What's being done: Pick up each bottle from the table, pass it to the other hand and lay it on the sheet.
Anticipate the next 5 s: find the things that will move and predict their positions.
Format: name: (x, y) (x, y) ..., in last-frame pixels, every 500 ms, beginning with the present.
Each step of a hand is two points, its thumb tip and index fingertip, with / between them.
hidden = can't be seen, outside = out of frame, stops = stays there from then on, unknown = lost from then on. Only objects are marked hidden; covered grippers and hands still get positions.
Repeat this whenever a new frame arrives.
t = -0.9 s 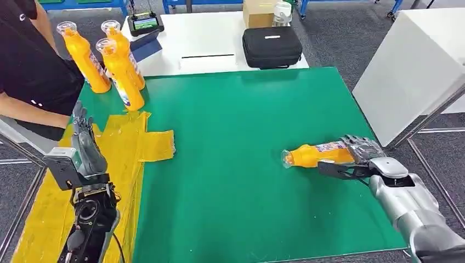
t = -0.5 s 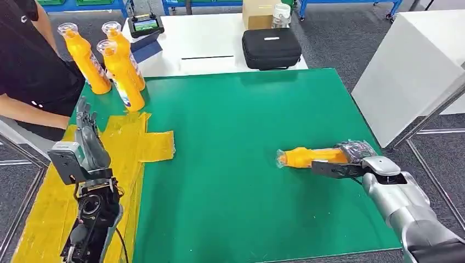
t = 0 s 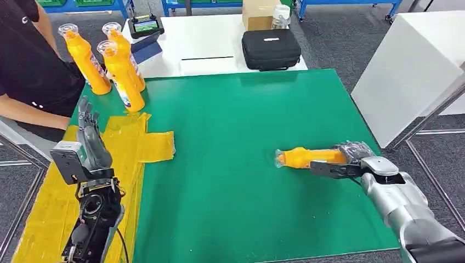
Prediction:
orange juice bottle: (317, 158) (316, 161) (313, 159) (298, 151) (251, 128) (190, 110) (156, 110) (149, 111) (143, 126) (140, 134) (139, 136)
left robot hand: (94, 119)/(84, 97) (95, 116)/(85, 94) (95, 117)/(83, 95) (108, 125)/(96, 104) (137, 131)/(121, 109) (168, 138)/(142, 105) (178, 133)/(151, 110) (176, 135)/(151, 110) (173, 139)/(148, 109) (170, 142)/(149, 116) (167, 143)/(151, 125)
right robot hand: (330, 167)/(335, 146) (329, 170)/(333, 150) (327, 169)/(332, 150) (316, 163)/(317, 145) (275, 145)/(268, 124) (217, 129)/(215, 110) (185, 127)/(187, 111) (177, 131)/(180, 112) (174, 145)/(172, 122) (173, 153)/(167, 129) (170, 156)/(162, 129)

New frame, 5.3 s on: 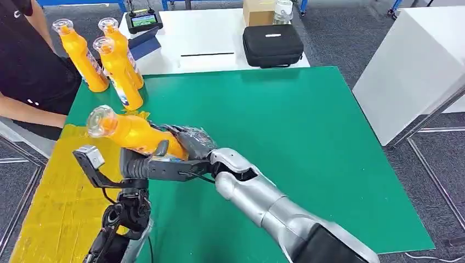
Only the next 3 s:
orange juice bottle: (139, 136) (99, 141) (105, 155) (121, 167) (127, 168) (129, 167) (130, 166)
left robot hand: (165, 142)/(150, 125) (126, 142)/(106, 132) (121, 169)/(109, 138) (135, 177)/(128, 150) (141, 178)/(136, 150) (145, 175)/(140, 144) (147, 173)/(142, 138)
right robot hand: (167, 158)/(159, 126) (221, 134)/(224, 105) (257, 124)/(259, 88) (262, 119)/(261, 86) (263, 119)/(262, 87) (265, 122)/(264, 91) (266, 126)/(265, 95)

